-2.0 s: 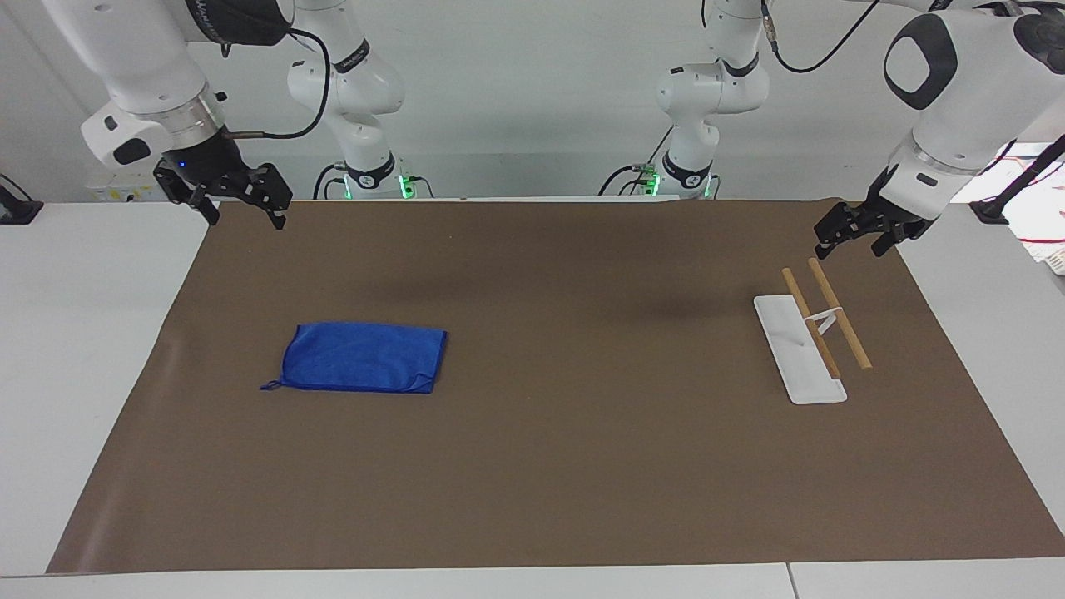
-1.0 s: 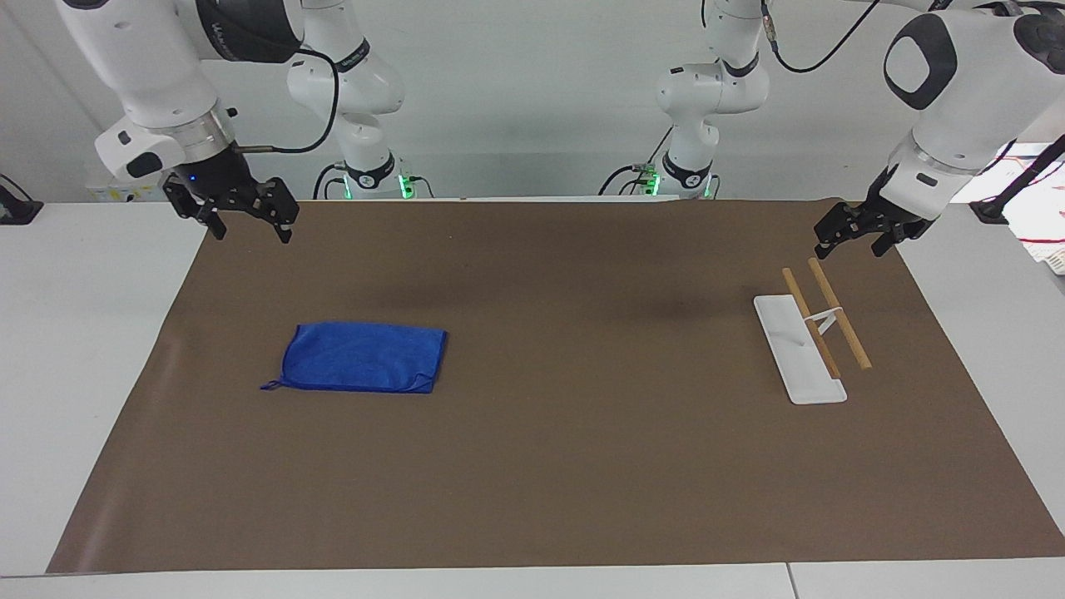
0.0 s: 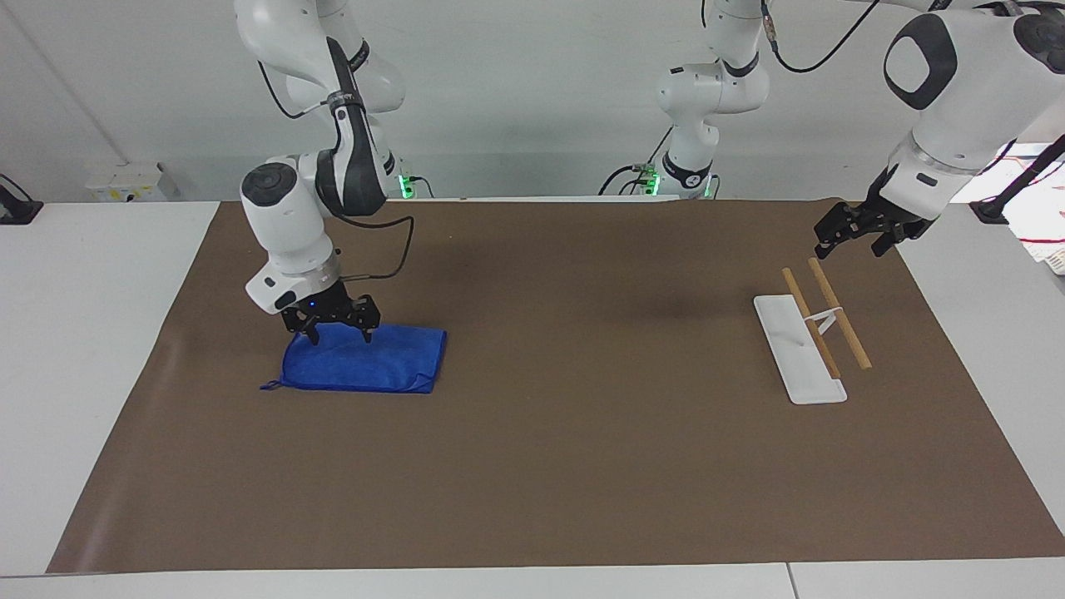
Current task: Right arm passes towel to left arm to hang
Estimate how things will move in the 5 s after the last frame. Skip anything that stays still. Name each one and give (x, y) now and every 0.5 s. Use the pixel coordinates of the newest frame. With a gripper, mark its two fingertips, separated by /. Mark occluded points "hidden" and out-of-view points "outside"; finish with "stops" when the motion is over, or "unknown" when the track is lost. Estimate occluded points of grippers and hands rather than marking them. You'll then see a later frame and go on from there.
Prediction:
blue towel: (363, 358) (363, 358) (356, 359) (359, 355) (404, 341) (522, 339) (616, 329) (648, 309) (658, 301) (664, 297) (669, 304)
robot's left gripper: (823, 254)/(875, 251) (823, 254)/(875, 251) (823, 254)/(875, 251) (823, 254)/(875, 251) (823, 254)/(875, 251) (822, 254)/(874, 251) (808, 258)/(859, 254) (747, 294)/(770, 273) (694, 330)/(698, 296) (685, 326)/(684, 315) (706, 327)/(706, 327)
robot's right gripper: (319, 343)/(368, 341) (332, 359)/(377, 356) (340, 366)/(362, 362) (347, 354)/(351, 354) (399, 330)/(403, 329) (514, 328)/(517, 328) (605, 316)/(607, 317) (634, 297)/(637, 297) (646, 288)/(648, 288) stops

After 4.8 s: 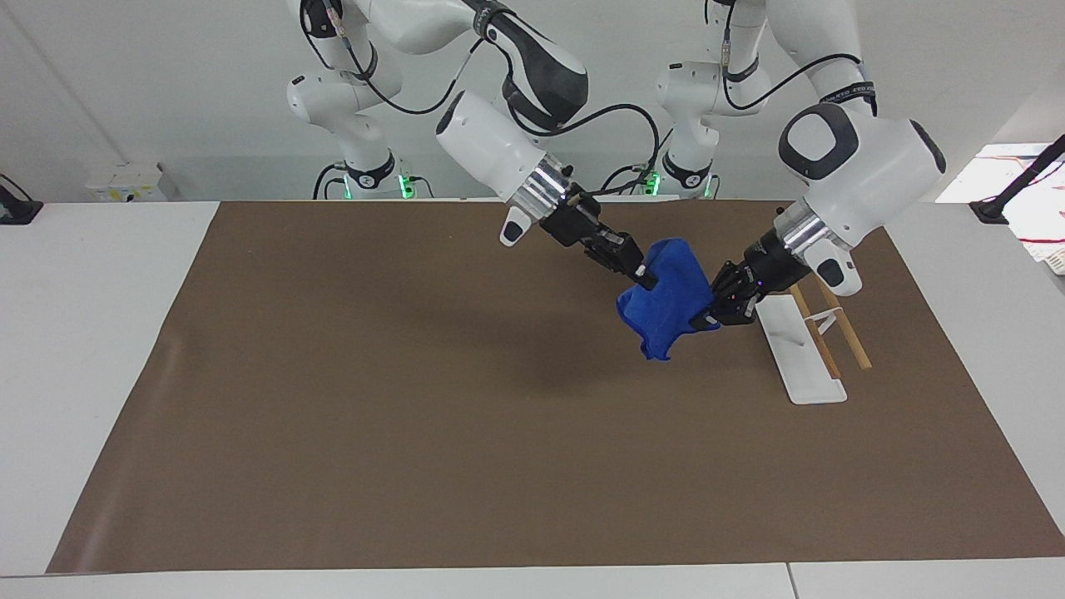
blue towel: (667, 298) (678, 319) (773, 356) (787, 338) (831, 333) (836, 333) (830, 339) (820, 345) stops
robot's left gripper: (696, 325)/(696, 325) (731, 332)/(731, 331) (805, 329)/(805, 328) (842, 312)/(842, 312) (914, 298)/(913, 298) (923, 301)/(922, 300) (910, 306)/(904, 298) (917, 310)/(904, 285) (866, 310)/(883, 290) (804, 289)/(837, 277) (802, 262)/(844, 253)
robot's right gripper: (650, 285)/(653, 285) (637, 293)/(649, 293) (517, 362)/(558, 352) (394, 378)/(446, 371) (316, 311)/(371, 311) (253, 231)/(311, 237) (246, 229)/(304, 236) stops

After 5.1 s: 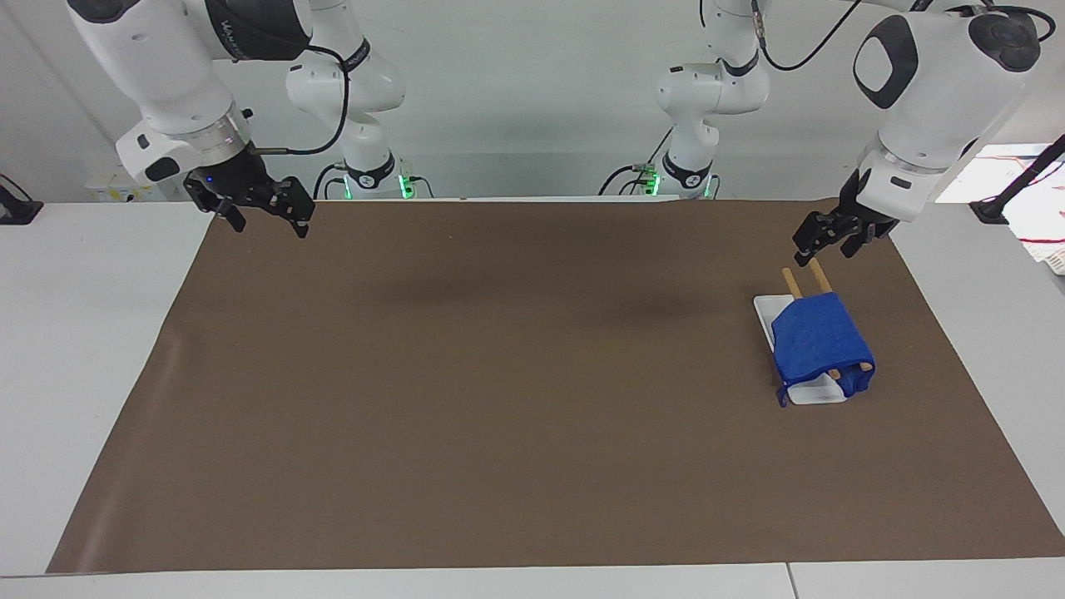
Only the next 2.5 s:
robot's right gripper: (243, 228)/(301, 233) (216, 234)/(276, 239) stops

